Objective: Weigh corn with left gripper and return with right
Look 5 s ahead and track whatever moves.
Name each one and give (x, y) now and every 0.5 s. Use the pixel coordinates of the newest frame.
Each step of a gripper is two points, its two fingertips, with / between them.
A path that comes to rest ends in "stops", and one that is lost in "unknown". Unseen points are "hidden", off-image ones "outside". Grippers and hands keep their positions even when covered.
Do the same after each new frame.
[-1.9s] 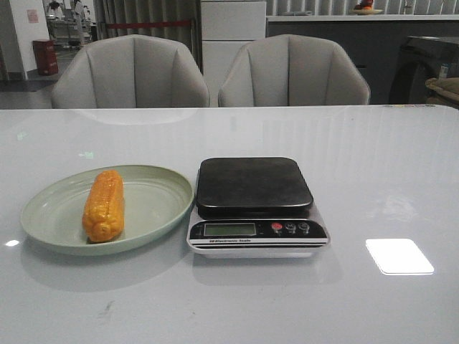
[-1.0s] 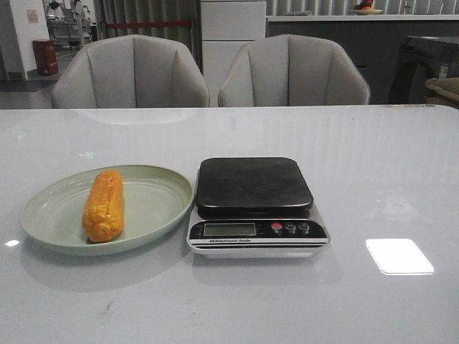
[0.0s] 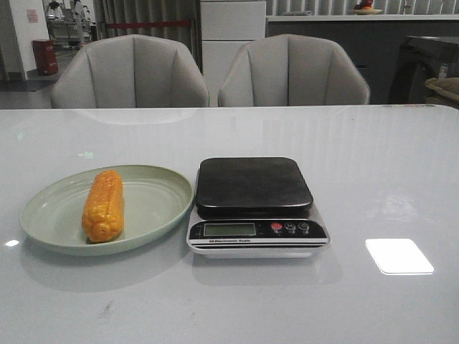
orange corn cob: (105, 206) (105, 206) (105, 206) (105, 206) (100, 207) (203, 135) (250, 171) (252, 175) stops
robot's left gripper: outside outside outside (53, 175)/(102, 172) (93, 224)/(131, 222) (198, 154)/(220, 151) (250, 188)/(281, 182) (233, 136)/(277, 128) (104, 56)/(140, 51) outside outside

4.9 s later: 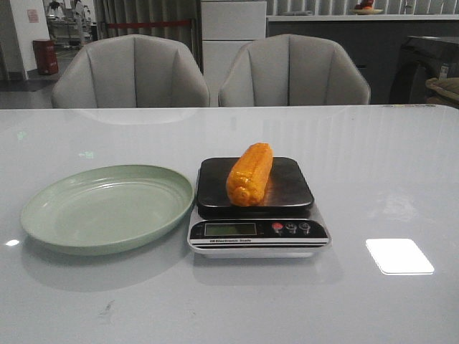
orange corn cob: (250, 175) (250, 175) (250, 175) (250, 175) (250, 175) (231, 167) (202, 154) (150, 164) (109, 197) (107, 210) (109, 209)
robot's right gripper: outside outside outside outside (273, 83)/(334, 93) (235, 139)/(288, 146) (225, 200)/(265, 204) (106, 181)/(151, 187) (80, 203)/(137, 210) (205, 76)/(258, 82) (293, 4)/(350, 8)

